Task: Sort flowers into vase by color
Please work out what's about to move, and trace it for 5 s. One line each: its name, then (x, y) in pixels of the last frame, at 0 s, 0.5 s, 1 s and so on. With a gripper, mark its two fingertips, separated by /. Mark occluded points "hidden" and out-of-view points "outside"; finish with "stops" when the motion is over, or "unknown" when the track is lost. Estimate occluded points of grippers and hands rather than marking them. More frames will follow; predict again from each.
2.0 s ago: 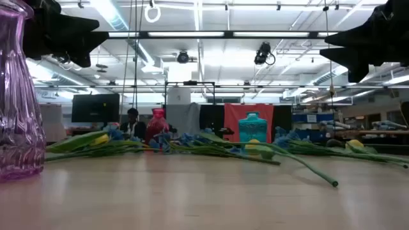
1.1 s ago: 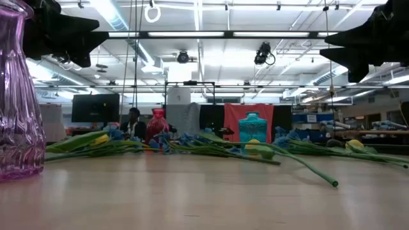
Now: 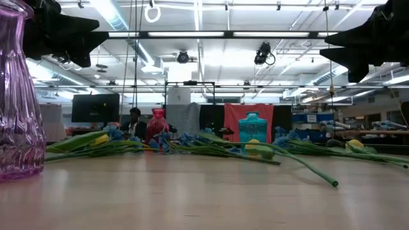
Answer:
black tulip: (224, 144) (224, 144) (224, 144) (224, 144) (224, 144) (224, 144) (224, 144) (224, 144) (221, 142) (216, 137) (197, 98)
blue flower bunch: (208, 148) (208, 148) (208, 148) (208, 148) (208, 148) (208, 148) (208, 148) (208, 148) (206, 148) (200, 147) (196, 147)
robot's left gripper: (108, 35)/(99, 25) (108, 35)/(99, 25) (108, 35)/(99, 25) (108, 35)/(99, 25) (105, 17)/(95, 5) (103, 13)/(94, 0) (109, 28)/(104, 15) (112, 46)/(109, 36) (113, 50)/(110, 39) (112, 53)/(112, 44) (112, 54)/(112, 45)
robot's right gripper: (325, 41)/(320, 53) (325, 41)/(320, 53) (325, 41)/(320, 53) (325, 41)/(320, 53) (324, 40)/(320, 52) (329, 17)/(322, 33) (296, 80)/(298, 92) (240, 103)/(247, 109) (229, 139)/(235, 140) (237, 153)/(240, 153) (224, 108)/(225, 108)

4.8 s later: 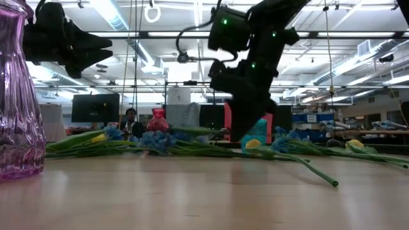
black tulip: (212, 135) (174, 42) (162, 32) (157, 37) (153, 42) (156, 33) (166, 27) (161, 32) (153, 47) (167, 57) (169, 54)
red glass vase: (157, 129) (157, 129) (157, 129) (157, 129) (157, 129) (157, 129) (159, 129) (165, 125) (169, 121) stops
robot's left gripper: (112, 53)/(112, 44) (116, 66)/(117, 59) (130, 90)/(133, 87) (141, 105)/(149, 103) (148, 121)/(157, 120) (160, 128)/(169, 129) (159, 122)/(166, 123) (169, 119)/(171, 118) (172, 114)/(175, 113) stops
robot's right gripper: (233, 139)/(234, 139) (182, 57)/(183, 58) (161, 41)/(162, 42) (152, 39)/(153, 40) (150, 50)/(151, 51) (154, 42)/(155, 42) (171, 33)/(171, 34) (158, 44)/(159, 45) (156, 60)/(156, 61) (157, 80)/(160, 82) (193, 73)/(201, 77)

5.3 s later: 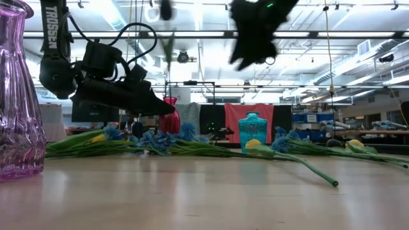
black tulip: (167, 51) (150, 55) (150, 55) (150, 55) (149, 55) (148, 54) (143, 45) (143, 42) (142, 38) (145, 31) (153, 34)
black tulip: (359, 153) (359, 153) (359, 153) (357, 152) (343, 143) (293, 91) (210, 16) (197, 19) (184, 22) (179, 20) (161, 34)
red glass vase: (169, 119) (168, 120) (168, 120) (168, 121) (169, 121) (169, 119) (172, 111) (173, 107) (174, 102) (179, 92) (178, 95)
robot's left gripper: (171, 111)/(175, 109) (170, 112)/(174, 109) (170, 112)/(174, 110) (170, 112)/(174, 110) (171, 114)/(175, 111) (172, 114)/(175, 111) (177, 99)/(176, 96) (177, 101)/(176, 98) (177, 97)/(177, 94) (180, 81)/(180, 77) (180, 80)/(181, 76)
robot's right gripper: (232, 65)/(240, 71) (322, 117)/(333, 117) (342, 145)/(354, 144) (355, 161)/(364, 160) (360, 156)/(360, 156) (285, 91)/(285, 91) (205, 26)/(205, 26) (180, 12)/(180, 13) (179, 25)/(180, 25) (178, 30)/(178, 31) (178, 44)/(184, 51)

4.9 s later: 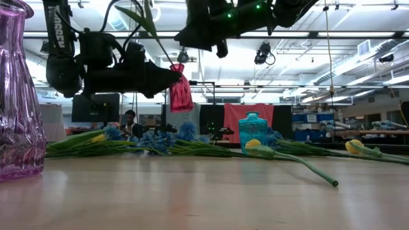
black tulip: (148, 28) (177, 59) (154, 85) (159, 88) stops
black tulip: (157, 27) (178, 61) (174, 89) (170, 92) stops
black tulip: (80, 149) (80, 149) (80, 149) (80, 149) (80, 149) (80, 149) (80, 149) (80, 149) (78, 149) (75, 149) (87, 109)
red glass vase: (180, 89) (170, 119) (157, 130) stops
blue flower bunch: (195, 146) (195, 146) (195, 146) (195, 146) (195, 146) (195, 146) (195, 146) (195, 146) (196, 146) (200, 146) (205, 146)
robot's left gripper: (181, 79)/(182, 75) (174, 92)/(177, 89) (167, 113)/(168, 109) (159, 107)/(158, 101) (146, 114)/(146, 110) (113, 112)/(116, 110) (59, 114)/(68, 111) (38, 133)/(50, 133) (39, 148)/(50, 151) (44, 157)/(46, 157) (62, 109)/(63, 109)
robot's right gripper: (176, 39)/(181, 44) (195, 54)/(203, 62) (204, 60)/(214, 65) (214, 66)/(224, 70) (210, 83)/(219, 86) (201, 58)/(206, 63) (203, 62)/(207, 67) (204, 65)/(206, 69) stops

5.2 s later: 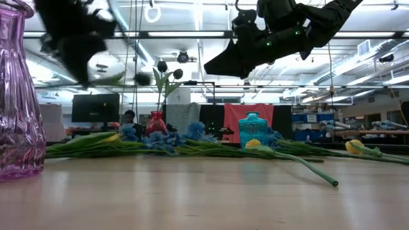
black tulip: (96, 82) (157, 64) (173, 61) (189, 59) (189, 56) (181, 69) (178, 78) (174, 80) stops
robot's left gripper: (89, 87)/(89, 87) (159, 66)/(160, 66) (183, 67)/(183, 67) (189, 61)/(190, 61) (190, 57)/(191, 57) (183, 72)/(184, 72) (175, 85)/(175, 85) (169, 92)/(173, 93) (153, 80)/(157, 79) (158, 74)/(161, 72) (183, 56)/(184, 53)
robot's right gripper: (204, 66)/(206, 71) (229, 62)/(231, 67) (255, 46)/(255, 52) (254, 46)/(253, 54) (254, 46)/(253, 54) (254, 46)/(253, 54) (254, 47)/(253, 55) (254, 49)/(253, 56) (254, 52)/(254, 59) (253, 68)/(254, 73) (267, 97)/(271, 104)

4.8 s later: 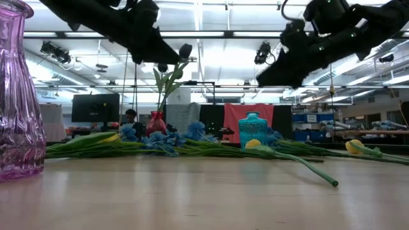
yellow tulip: (284, 158) (284, 158) (284, 158) (284, 158) (289, 158) (291, 154) (276, 133) (248, 54) (227, 47) (221, 55) (224, 65)
robot's left gripper: (177, 62)/(180, 60) (190, 28)/(188, 22) (174, 44)/(174, 40) (172, 43)/(172, 39) (172, 45)/(172, 42) (171, 49)/(172, 46) (171, 50)/(172, 48) (171, 50)/(172, 48) (171, 51)/(172, 49) (170, 57)/(171, 54) (169, 60)/(171, 58)
robot's right gripper: (256, 80)/(258, 85) (276, 102)/(281, 109) (268, 128)/(276, 132) (273, 141)/(281, 143) (277, 158)/(284, 156) (280, 157)/(282, 156) (282, 129)/(283, 129) (250, 59)/(251, 59) (223, 45)/(224, 45) (223, 64)/(224, 64) (226, 71)/(227, 71)

